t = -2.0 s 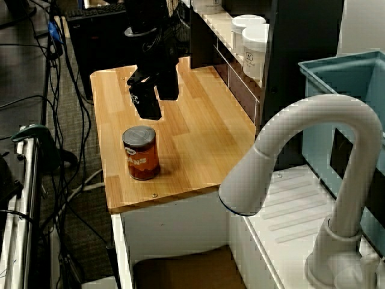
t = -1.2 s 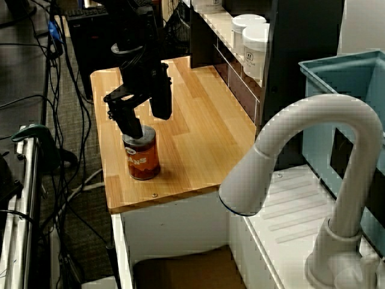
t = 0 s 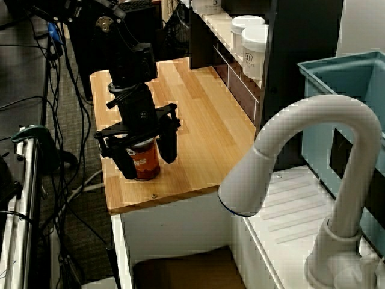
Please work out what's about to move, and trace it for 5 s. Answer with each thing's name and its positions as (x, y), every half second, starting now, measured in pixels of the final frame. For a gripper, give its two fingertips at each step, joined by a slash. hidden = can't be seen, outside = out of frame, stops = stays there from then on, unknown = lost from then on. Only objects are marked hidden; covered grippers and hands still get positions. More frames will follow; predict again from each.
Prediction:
orange can of beans: (141, 153) (142, 151) (146, 143) (150, 137) (150, 136) (150, 137) (148, 140) (156, 133) (165, 127) (173, 120) (180, 114)
black robot gripper: (131, 178)/(170, 161) (126, 173)/(168, 163) (132, 147)/(170, 137) (134, 130)/(170, 120) (138, 127)/(172, 117) (140, 139)/(176, 129) (132, 158)/(170, 147) (139, 148)/(175, 137) (147, 136)/(182, 126) (152, 122)/(184, 114) (156, 108)/(186, 101)

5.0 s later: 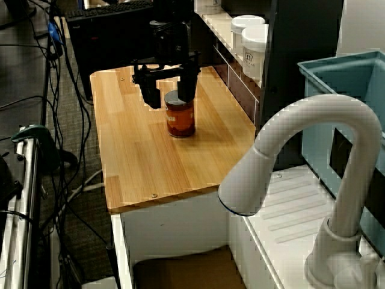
orange can of beans: (180, 114) (179, 112) (177, 106) (177, 106) (177, 106) (175, 105) (171, 105) (160, 99) (143, 87) (136, 79) (134, 78)
black robot gripper: (156, 108)/(186, 101) (158, 123)/(188, 113) (155, 131)/(187, 120) (160, 126)/(189, 112) (171, 125)/(197, 108) (173, 116)/(197, 100) (168, 109)/(192, 94) (157, 100)/(180, 87) (140, 91)/(162, 79) (133, 84)/(155, 75) (132, 79)/(154, 73)

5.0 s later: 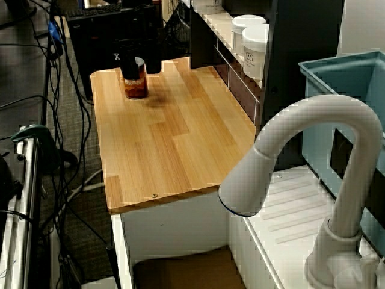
orange can of beans: (134, 78) (132, 77) (132, 77) (132, 77) (132, 77) (132, 77) (132, 81) (132, 89) (133, 100) (135, 111) (137, 124)
black robot gripper: (132, 79)/(154, 73) (124, 60)/(145, 56) (120, 52)/(137, 48) (122, 56)/(136, 49) (124, 59)/(135, 51) (129, 67)/(137, 57) (128, 75)/(135, 63) (128, 82)/(134, 68) (130, 89)/(135, 75) (135, 99)/(139, 84) (138, 107)/(143, 92)

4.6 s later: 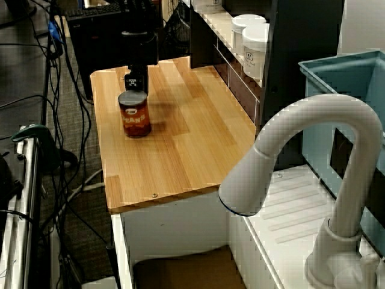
orange can of beans: (135, 114) (138, 126) (140, 135) (140, 140) (140, 141) (140, 141) (140, 141) (140, 141) (134, 135) (127, 127) (129, 121)
black robot gripper: (135, 101)/(140, 86) (139, 109)/(143, 94) (139, 112)/(145, 99) (134, 110)/(144, 100) (128, 97)/(147, 90) (127, 118)/(152, 109) (126, 139)/(156, 128) (125, 160)/(160, 148) (117, 156)/(152, 146) (111, 145)/(145, 140) (117, 136)/(150, 135)

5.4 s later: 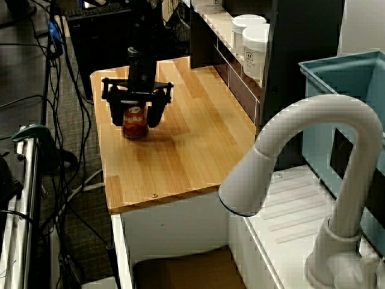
orange can of beans: (134, 116) (134, 105) (136, 96) (138, 87) (136, 79) (133, 76) (133, 76) (133, 76) (133, 76) (134, 80) (135, 84)
black robot gripper: (118, 125)/(152, 126) (117, 113)/(151, 113) (121, 102)/(153, 100) (125, 92)/(154, 88) (127, 82)/(153, 76) (126, 72)/(150, 66) (123, 63)/(143, 57) (119, 54)/(135, 48) (115, 45)/(128, 40) (124, 59)/(133, 51) (132, 73)/(138, 61)

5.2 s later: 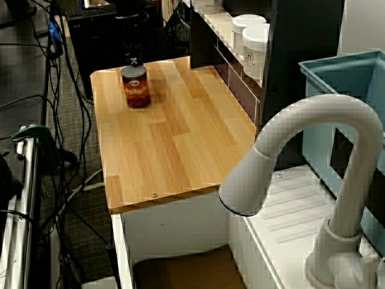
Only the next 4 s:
orange can of beans: (136, 86) (139, 102) (144, 111) (141, 124) (137, 135) (132, 143) (129, 148) stops
black robot gripper: (136, 79)/(140, 66) (141, 91)/(144, 76) (141, 94)/(143, 79) (139, 104)/(141, 89) (136, 115)/(140, 100) (132, 119)/(140, 106) (129, 116)/(143, 104) (126, 110)/(148, 98) (120, 122)/(149, 108)

